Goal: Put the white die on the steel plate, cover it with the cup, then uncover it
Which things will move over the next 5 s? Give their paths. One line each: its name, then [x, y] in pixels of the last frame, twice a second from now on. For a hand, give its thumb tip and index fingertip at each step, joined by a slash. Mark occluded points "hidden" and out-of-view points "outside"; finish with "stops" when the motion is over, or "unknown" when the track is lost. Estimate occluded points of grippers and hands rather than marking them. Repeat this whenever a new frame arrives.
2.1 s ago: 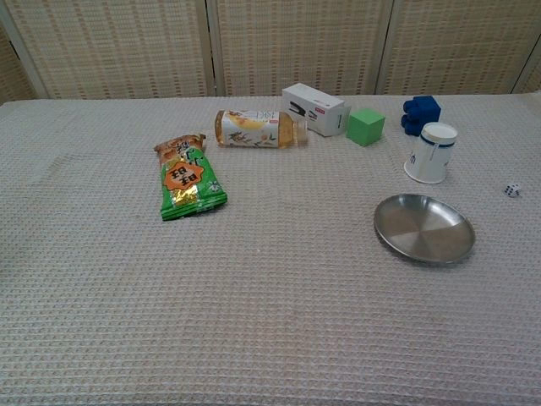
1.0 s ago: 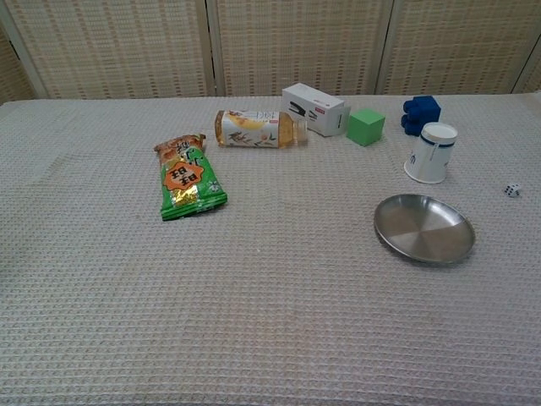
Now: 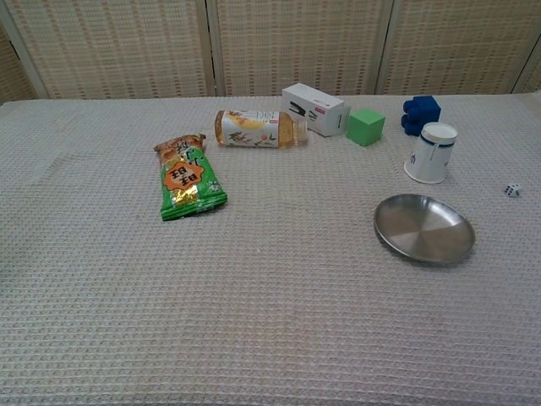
white die: [513, 190] [513, 190] [513, 190] [513, 190] [513, 190] [513, 190] [512, 189] [513, 189] [512, 189] [509, 188] [482, 190]
right robot hand: outside outside outside [539, 188]/[539, 175] [531, 184]/[524, 172] [522, 187]/[515, 176] [514, 192]/[506, 181] [515, 192]/[509, 181] [512, 194]/[508, 183] [507, 192]/[505, 180] [481, 194]/[478, 182]

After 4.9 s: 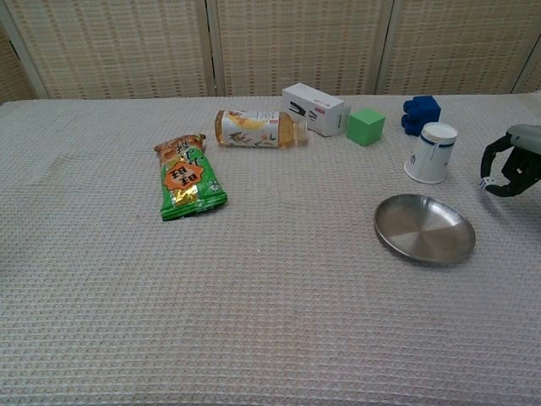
white die: [488, 184] [457, 214] [418, 229] [409, 233] [409, 233] [409, 233] [409, 233] [409, 233] [409, 233] hidden hidden
white paper cup: [431, 154] [431, 154] [431, 154] [431, 154] [431, 154] [431, 154] [429, 153] [415, 154] [406, 178] [424, 217] [423, 208]
right robot hand: [487, 188]/[484, 176] [460, 218]/[452, 206] [446, 227]/[427, 202] [436, 162]/[418, 117] [423, 135]/[409, 93] [434, 144]/[423, 106] [434, 153]/[425, 119] [419, 155]/[410, 120] [413, 180]/[398, 146] [432, 223]/[409, 191] [428, 219]/[407, 186]

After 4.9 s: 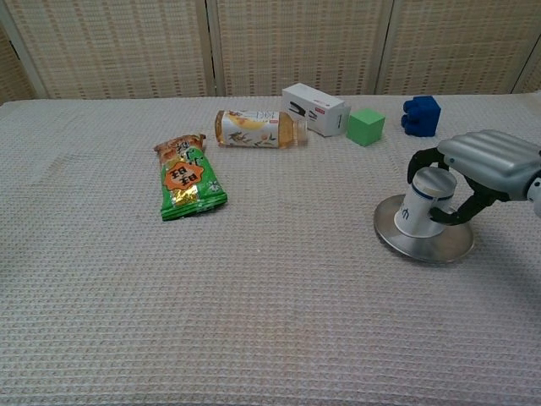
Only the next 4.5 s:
white paper cup: [425, 203] [416, 229] [420, 213] [415, 219] [415, 217] [419, 195] [445, 154] [485, 145] [486, 171] [482, 178]
round steel plate: [424, 228] [419, 246] [420, 239] [418, 241] [417, 242] [418, 238] stops
right robot hand: [430, 213]/[410, 180] [420, 243]/[397, 211] [423, 228]/[403, 196] [418, 233]/[398, 201] [419, 231]/[398, 199] [421, 210]/[402, 177] [446, 170]/[429, 135] [482, 160]/[470, 128] [490, 184]/[471, 142] [517, 195]/[486, 122]

